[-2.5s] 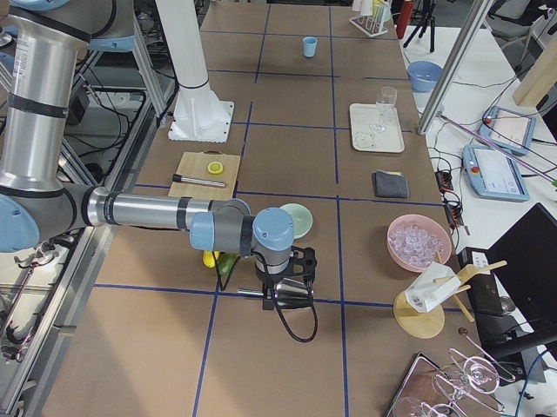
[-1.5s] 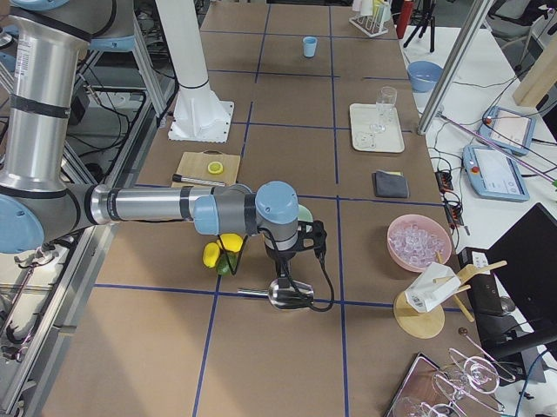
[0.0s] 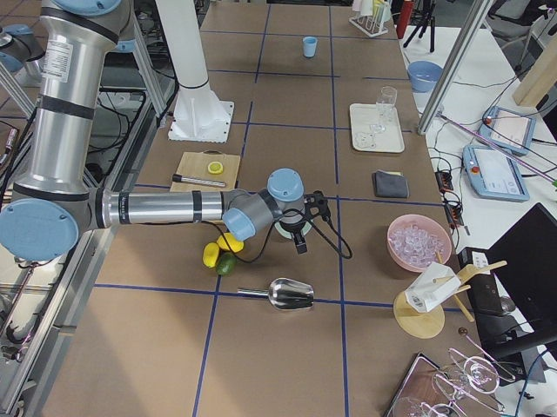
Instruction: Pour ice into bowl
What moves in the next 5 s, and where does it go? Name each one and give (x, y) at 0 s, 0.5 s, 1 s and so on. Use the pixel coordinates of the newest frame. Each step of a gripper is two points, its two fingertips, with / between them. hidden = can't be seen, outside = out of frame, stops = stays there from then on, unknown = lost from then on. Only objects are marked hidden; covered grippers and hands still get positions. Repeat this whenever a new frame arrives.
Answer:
light green bowl: (294, 222) (294, 222) (294, 222) (295, 200) (297, 172) (298, 143) (299, 112) (300, 85) (300, 88) stops
robot's right gripper: (292, 224)/(301, 249) (289, 228)/(297, 251) (298, 229)/(303, 243) (302, 229)/(303, 230) (302, 195)/(303, 196) (303, 147)/(303, 148) (297, 108)/(298, 109) (301, 94)/(301, 95) (299, 98)/(299, 99) (302, 93)/(302, 99) (313, 79)/(314, 93)

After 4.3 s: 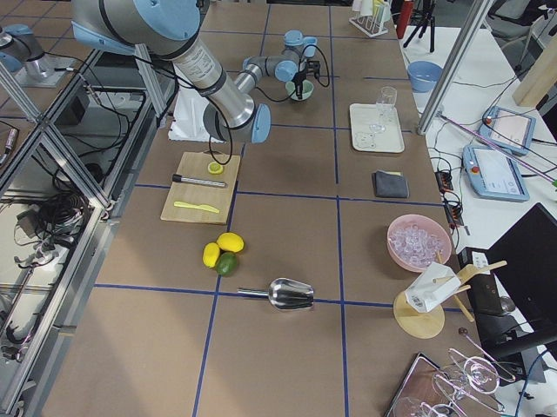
robot's left gripper: outside outside outside outside outside outside/(322, 4) (310, 19)/(306, 26) (300, 36)/(298, 42) (300, 43)/(300, 50) (304, 47)/(302, 55) (306, 51)/(304, 59)
robot's right gripper: (301, 98)/(301, 99) (307, 85)/(307, 94) (320, 86)/(322, 101) (335, 128)/(344, 145) (341, 187)/(355, 208) (322, 222)/(334, 247) (317, 225)/(329, 251) (316, 226)/(328, 251) (314, 226)/(325, 251) (310, 227)/(321, 252) (310, 227)/(321, 253)

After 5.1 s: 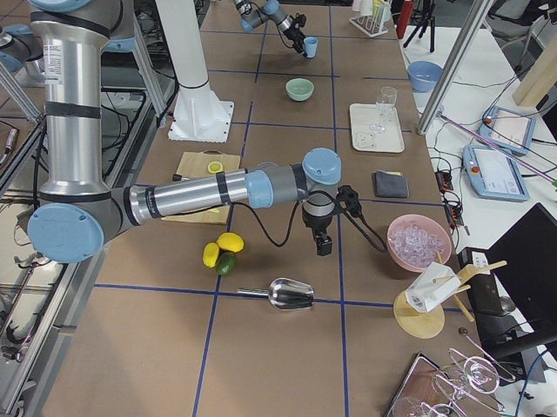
light blue cup: (310, 47) (311, 46) (312, 46) (315, 42) (320, 38) (329, 35) (328, 45) (324, 54) (319, 60) stops
robot's left gripper: (307, 51)/(305, 58) (309, 47)/(308, 55) (311, 48)/(309, 56) (313, 48)/(311, 55) (325, 37)/(320, 46) (334, 35)/(327, 46) (332, 48)/(325, 60) (327, 57)/(320, 69) (323, 58)/(317, 70) stops
robot's right gripper: (310, 227)/(321, 253) (310, 227)/(321, 252) (310, 227)/(321, 253) (311, 227)/(322, 252) (311, 227)/(322, 253) (310, 229)/(320, 255) (307, 232)/(316, 259) (304, 236)/(313, 262) stops

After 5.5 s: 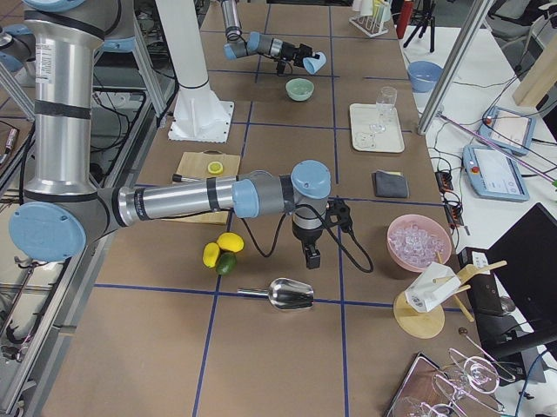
light blue cup: (314, 63) (314, 63) (314, 61) (314, 60) (314, 58) (313, 56) (311, 58) (311, 56) (313, 50) stops
robot's left gripper: (318, 60)/(315, 67) (318, 60)/(315, 67) (317, 60)/(315, 64) (317, 60)/(315, 64) (317, 59)/(315, 63) (316, 53)/(314, 61) (316, 56)/(311, 69) (315, 56)/(310, 68) (315, 49)/(312, 59) (314, 56)/(309, 64) (316, 48)/(313, 54)

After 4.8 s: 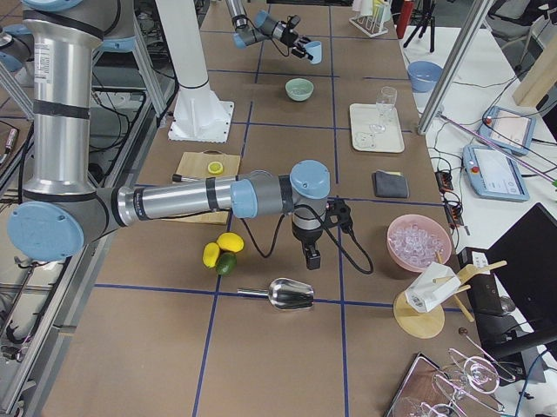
robot's left gripper: (317, 52)/(312, 59) (312, 43)/(309, 49) (309, 44)/(307, 51) (308, 46)/(307, 52) (308, 46)/(306, 53) (307, 44)/(305, 53) (308, 41)/(305, 50) (319, 25)/(314, 34) (329, 0)/(323, 12) outside outside
robot's right gripper: (302, 238)/(311, 266) (302, 239)/(311, 266) (302, 239)/(311, 266) (302, 239)/(311, 267) (302, 240)/(310, 267) (301, 240)/(309, 268) (301, 240)/(310, 267) (302, 238)/(311, 265) (305, 232)/(313, 259) (309, 207)/(317, 234) (315, 162)/(324, 185)

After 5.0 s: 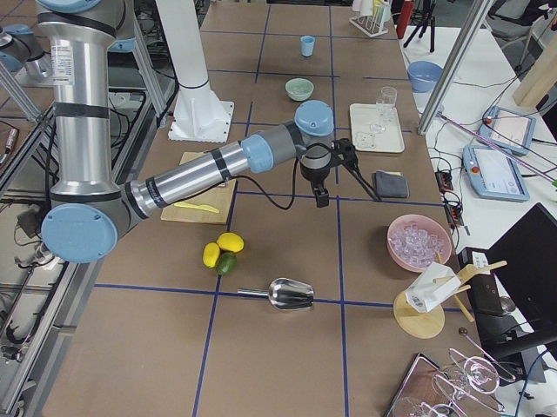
robot's right gripper: (314, 166)/(324, 189) (311, 115)/(320, 134) (304, 88)/(309, 105) (305, 78)/(306, 92) (303, 85)/(304, 99) (299, 93)/(300, 102) (298, 95)/(299, 103) (297, 96)/(298, 101) (296, 98)/(296, 101) (295, 99)/(296, 101) (296, 96)/(296, 97)

